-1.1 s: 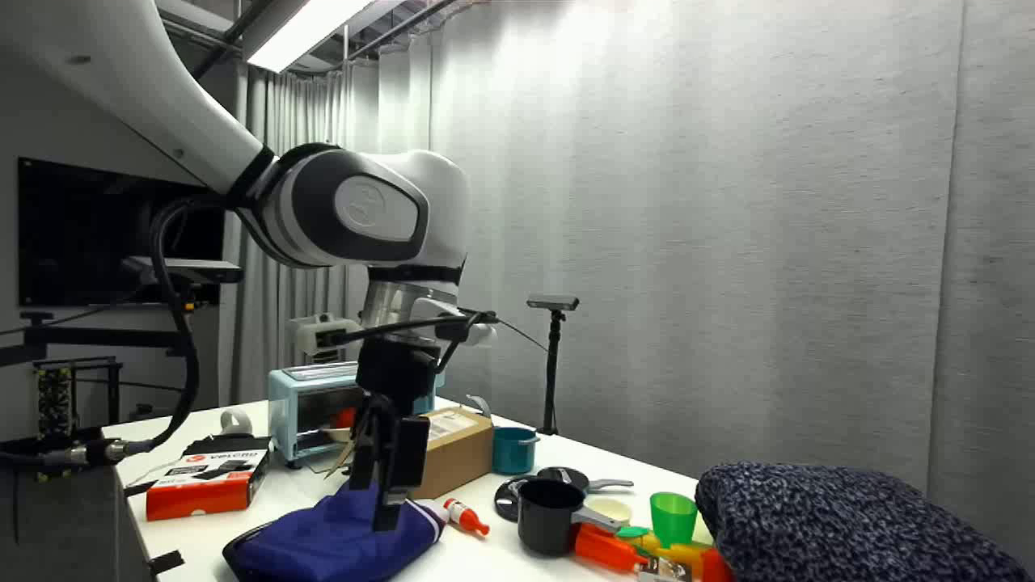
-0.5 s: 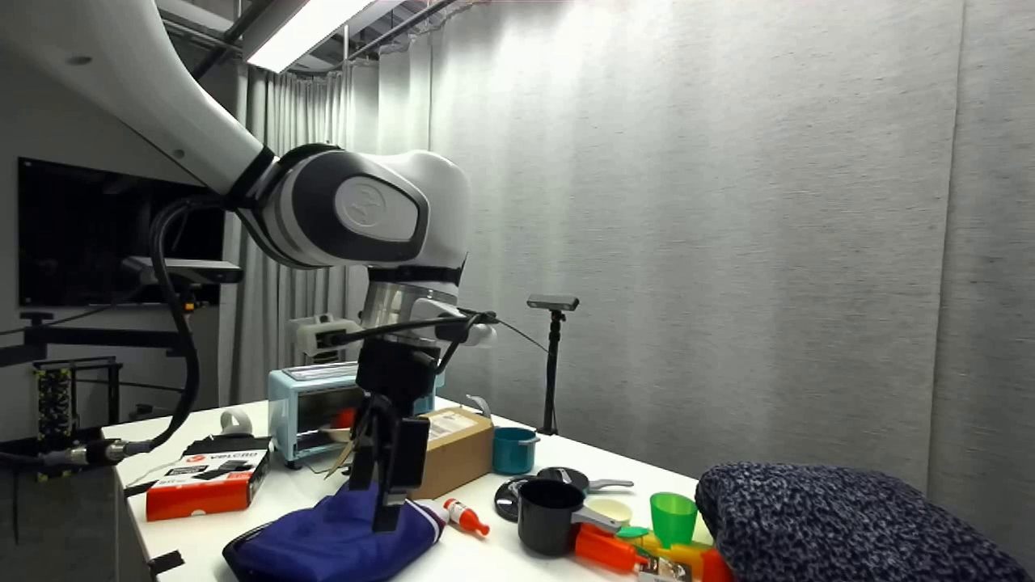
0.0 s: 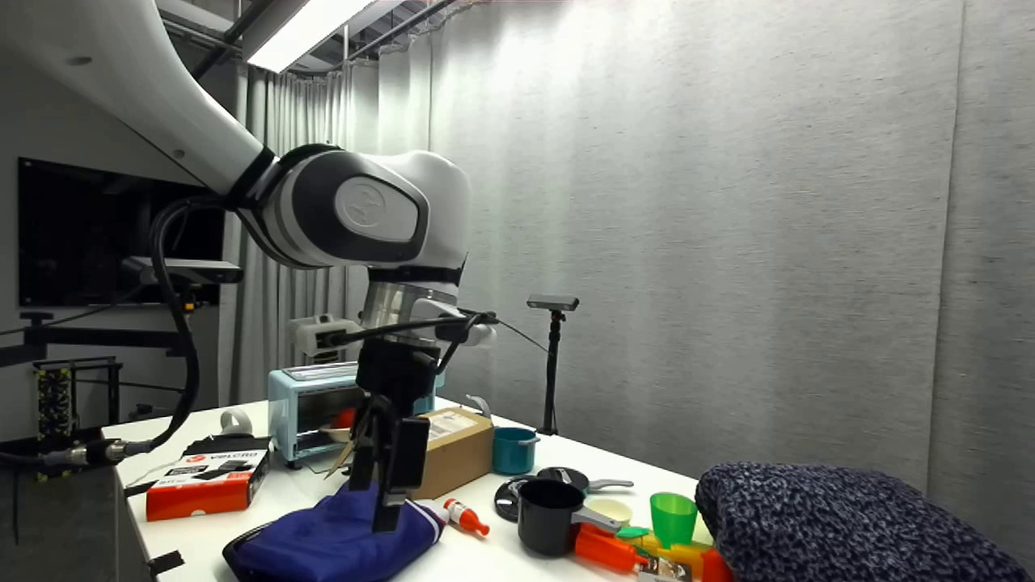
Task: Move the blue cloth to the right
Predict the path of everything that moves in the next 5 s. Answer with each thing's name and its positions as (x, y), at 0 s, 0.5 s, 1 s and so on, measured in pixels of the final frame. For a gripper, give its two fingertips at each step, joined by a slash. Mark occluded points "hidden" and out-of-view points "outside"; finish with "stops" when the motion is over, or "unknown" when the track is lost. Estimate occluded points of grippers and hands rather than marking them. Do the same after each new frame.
blue cloth: (340, 537) (340, 537) (340, 537) (340, 537) (340, 537) (340, 537) (340, 537) (353, 542) (380, 553) (385, 558) (390, 563)
gripper: (385, 529)/(361, 492) (414, 520)/(381, 486) (387, 504)/(354, 475) (391, 502)/(358, 474) (408, 511)/(377, 483) (397, 552)/(374, 526) (386, 553)/(379, 545) (390, 563)/(388, 561) outside outside outside/(412, 571)

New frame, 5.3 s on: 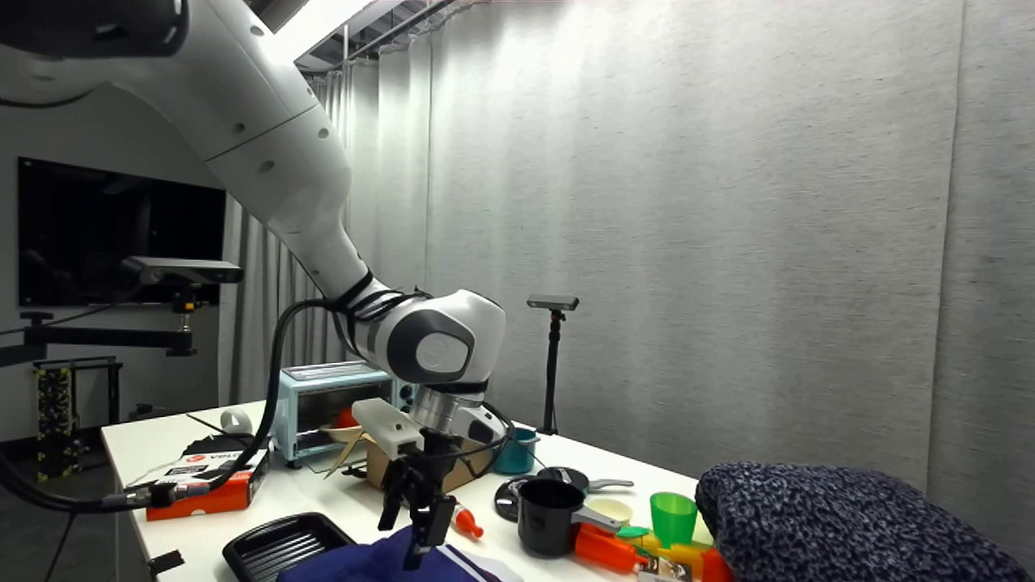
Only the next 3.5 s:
blue cloth: (393, 566) (393, 566) (395, 567) (400, 569) (408, 571) (420, 573) stops
gripper: (410, 568)/(387, 533) (385, 568)/(369, 546) (375, 576)/(375, 576) outside outside outside outside (450, 526)/(450, 526)

